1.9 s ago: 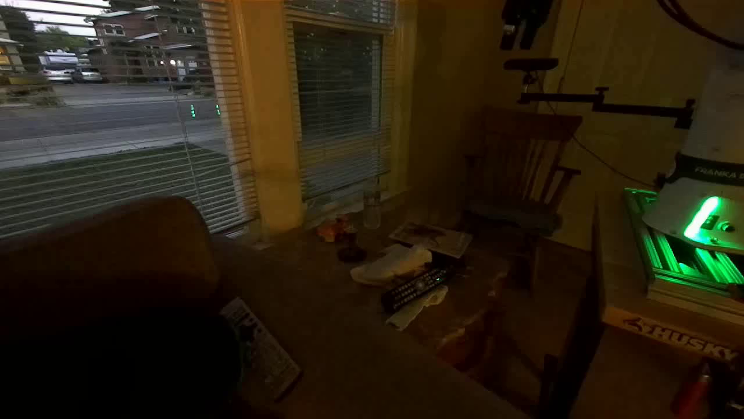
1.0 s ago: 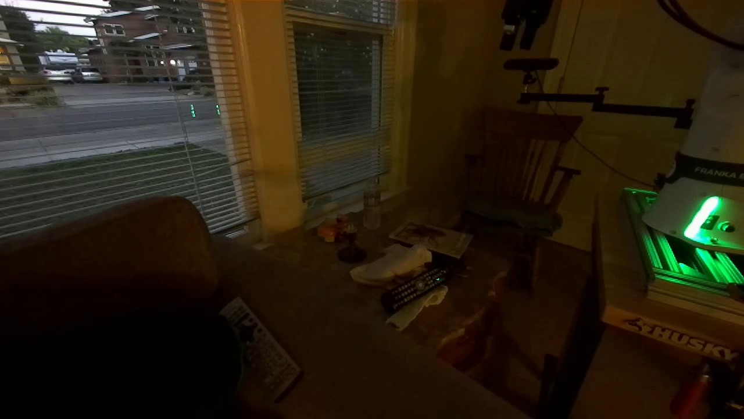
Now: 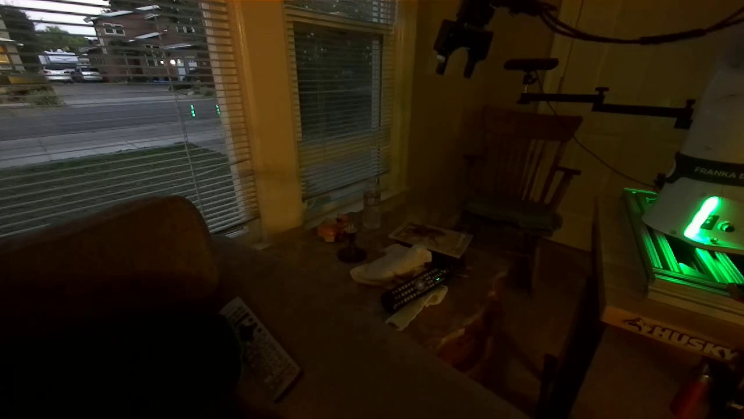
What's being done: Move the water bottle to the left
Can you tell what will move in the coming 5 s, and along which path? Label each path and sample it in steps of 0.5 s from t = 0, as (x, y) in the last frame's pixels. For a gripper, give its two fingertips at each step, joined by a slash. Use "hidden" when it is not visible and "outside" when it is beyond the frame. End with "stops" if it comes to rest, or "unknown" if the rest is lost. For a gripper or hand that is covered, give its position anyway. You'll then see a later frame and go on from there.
gripper: (464, 77)/(439, 74) (429, 91)/(404, 87) (419, 106)/(393, 104) (411, 120)/(386, 118) (407, 140)/(383, 138) (402, 147)/(379, 145) (402, 151)/(379, 148) (401, 156)/(378, 155) (399, 166)/(377, 166) (395, 169)/(373, 170) (394, 170)/(372, 171)

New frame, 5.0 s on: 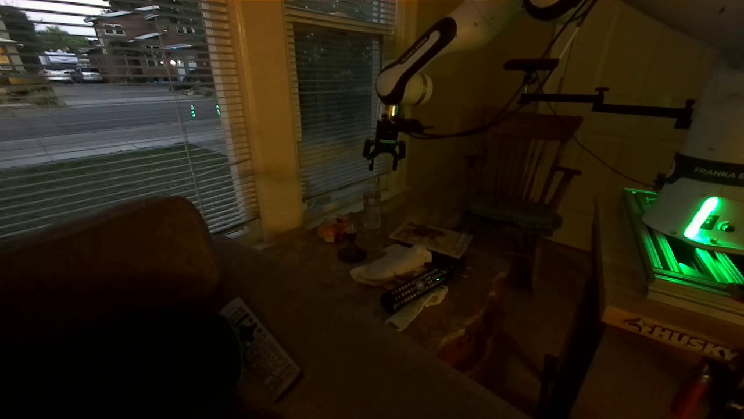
clear plastic water bottle: (372, 205) (372, 205) (372, 205) (372, 205) (371, 205) (372, 204) (364, 188) (348, 182) (333, 189) (321, 200) (313, 215)
gripper: (394, 170)/(372, 171) (390, 172)/(368, 172) (387, 174)/(366, 175) (382, 177)/(364, 178) (375, 179)/(367, 180) (375, 179)/(369, 179) (367, 160)/(360, 161) (352, 149)/(345, 150) (336, 154)/(329, 155) (321, 165)/(314, 167) (314, 183)/(307, 185)

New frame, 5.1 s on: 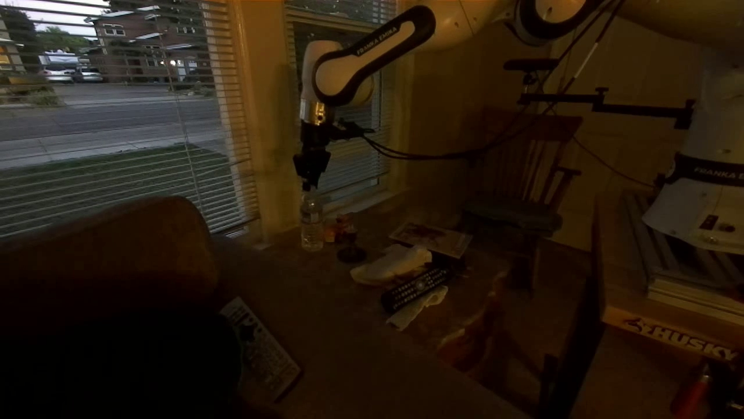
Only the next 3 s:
clear plastic water bottle: (312, 219) (313, 232) (315, 240) stops
gripper: (314, 187)/(308, 189) (315, 199)/(309, 202) (317, 206)/(312, 209) (317, 208)/(312, 211) (315, 192)/(303, 198) (347, 150)/(332, 152) (378, 121)/(362, 117)

